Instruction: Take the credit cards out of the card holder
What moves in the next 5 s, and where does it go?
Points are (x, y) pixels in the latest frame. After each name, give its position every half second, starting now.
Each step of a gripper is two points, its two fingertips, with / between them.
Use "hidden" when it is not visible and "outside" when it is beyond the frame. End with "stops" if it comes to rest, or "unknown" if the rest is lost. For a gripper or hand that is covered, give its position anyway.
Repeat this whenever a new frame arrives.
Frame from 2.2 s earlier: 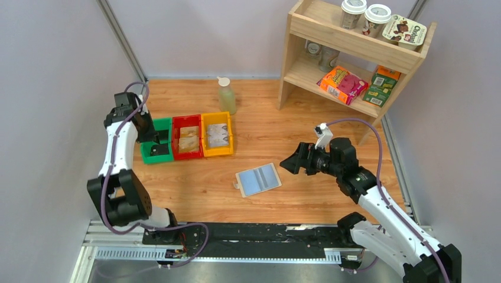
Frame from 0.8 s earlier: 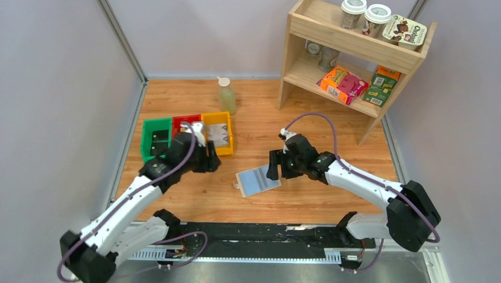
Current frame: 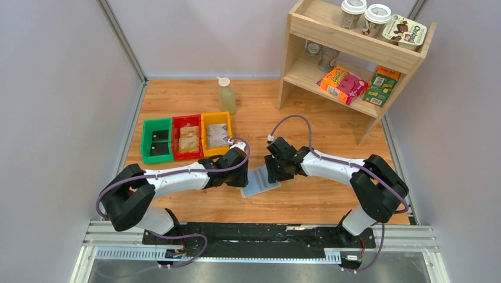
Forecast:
robot's right gripper: (270, 181)/(279, 179) (266, 182)/(277, 179) (267, 178)/(276, 176) (265, 182)/(273, 180) (265, 178)/(276, 175) (265, 178)/(274, 176) (263, 178)/(271, 176) (251, 177)/(258, 175) (264, 177)/(274, 174) (266, 179)/(275, 177) (256, 178)/(262, 176)

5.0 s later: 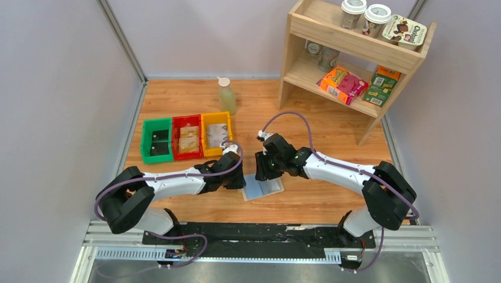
robot's right gripper: (257, 178)/(263, 176) (252, 183)/(258, 182) (265, 178)/(274, 175) (249, 182)/(265, 176) (248, 186)/(264, 179) (247, 187)/(264, 179) (250, 185)/(264, 179) (261, 179)/(275, 174) (275, 171)/(290, 168) (275, 168)/(286, 166) (265, 177)/(271, 177)

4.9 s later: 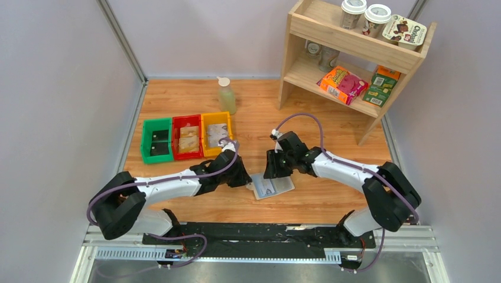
silver credit card: (265, 186) (263, 186) (263, 186) (264, 186) (264, 186) (264, 186) (264, 186) (265, 184) (267, 183) (271, 179) (285, 169)
robot's left gripper: (251, 180)/(251, 180) (236, 173)/(245, 172) (258, 178)/(263, 178) (255, 183)/(257, 183) (255, 183)/(255, 183) (255, 182)/(255, 182) (255, 182)/(255, 182) (256, 181)/(256, 181) (256, 181)/(256, 181) (256, 181)/(256, 181) (250, 177)/(257, 178)
robot's right gripper: (265, 176)/(271, 175) (265, 179)/(271, 179) (265, 179)/(271, 179) (264, 179)/(269, 180) (263, 178)/(267, 179) (261, 181)/(264, 181) (257, 180)/(261, 181) (265, 176)/(267, 177) (268, 175)/(268, 175) (274, 173)/(274, 173) (289, 163)/(289, 163)

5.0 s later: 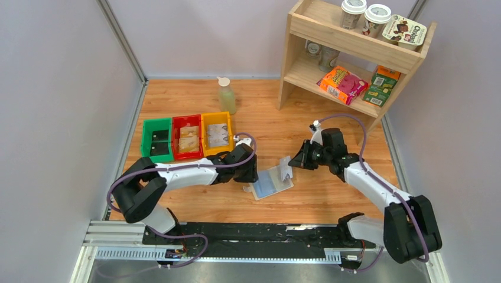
silver credit card: (286, 169) (277, 170) (269, 173) (267, 174) (242, 155) (218, 135) (218, 137) hidden (218, 134) stops
robot's left gripper: (250, 177)/(257, 177) (244, 150)/(257, 158) (257, 158)/(262, 170) (263, 175)/(263, 175) (227, 141)/(227, 141) (210, 135)/(210, 135) (210, 133)/(220, 131) (221, 133)/(232, 132) (246, 171)/(252, 171) (249, 179)/(254, 179) (250, 177)/(254, 177)
robot's right gripper: (289, 163)/(289, 163) (280, 160)/(280, 160) (272, 168)/(272, 168) (270, 173)/(271, 167) (270, 161)/(285, 151) (276, 158)/(297, 154) (280, 164)/(301, 161) (282, 170)/(295, 168) (277, 174)/(289, 173) (277, 179)/(286, 178) (273, 176)/(280, 175)

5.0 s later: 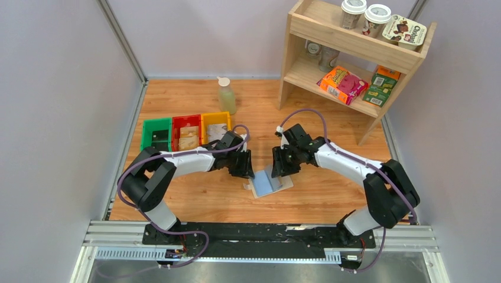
robot's left gripper: (250, 177)/(254, 177) (250, 173)/(254, 173) (249, 171)/(254, 171) (249, 171)/(255, 171) (245, 177)/(250, 177) (246, 179)/(248, 179) (246, 179)/(248, 179) (246, 180)/(249, 180) (261, 168)/(267, 168) (264, 176)/(266, 176) (256, 165)/(264, 164)
robot's right gripper: (272, 176)/(279, 175) (263, 182)/(272, 180) (277, 178)/(288, 176) (268, 174)/(286, 168) (257, 183)/(277, 174) (258, 183)/(278, 174) (269, 172)/(285, 166) (286, 167)/(303, 164) (285, 170)/(293, 169) (282, 178)/(287, 179) (279, 173)/(284, 173)

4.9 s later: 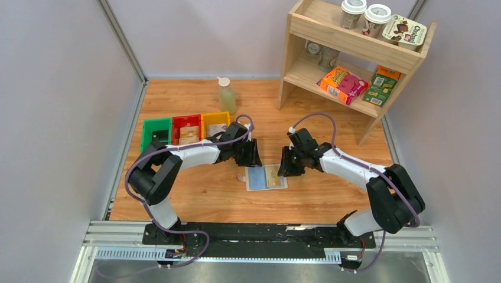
gold credit card: (273, 177) (273, 177) (272, 177) (272, 176) (272, 175) (269, 175) (267, 175) (263, 173) (259, 169) (258, 162) (257, 151)
robot's left gripper: (256, 166)/(262, 165) (263, 169)/(270, 167) (263, 173)/(270, 170) (267, 173)/(274, 170) (272, 171)/(275, 170) (274, 170)/(274, 170) (268, 170)/(268, 170) (258, 169)/(258, 169) (261, 164)/(261, 164) (258, 166)/(258, 166) (236, 141)/(247, 151)
robot's right gripper: (279, 174)/(283, 174) (278, 174)/(280, 175) (278, 177)/(280, 177) (278, 177)/(280, 177) (278, 177)/(280, 177) (278, 177)/(280, 177) (278, 177)/(280, 178) (281, 175)/(285, 176) (268, 163)/(279, 156) (266, 169)/(266, 169) (263, 158)/(263, 158)

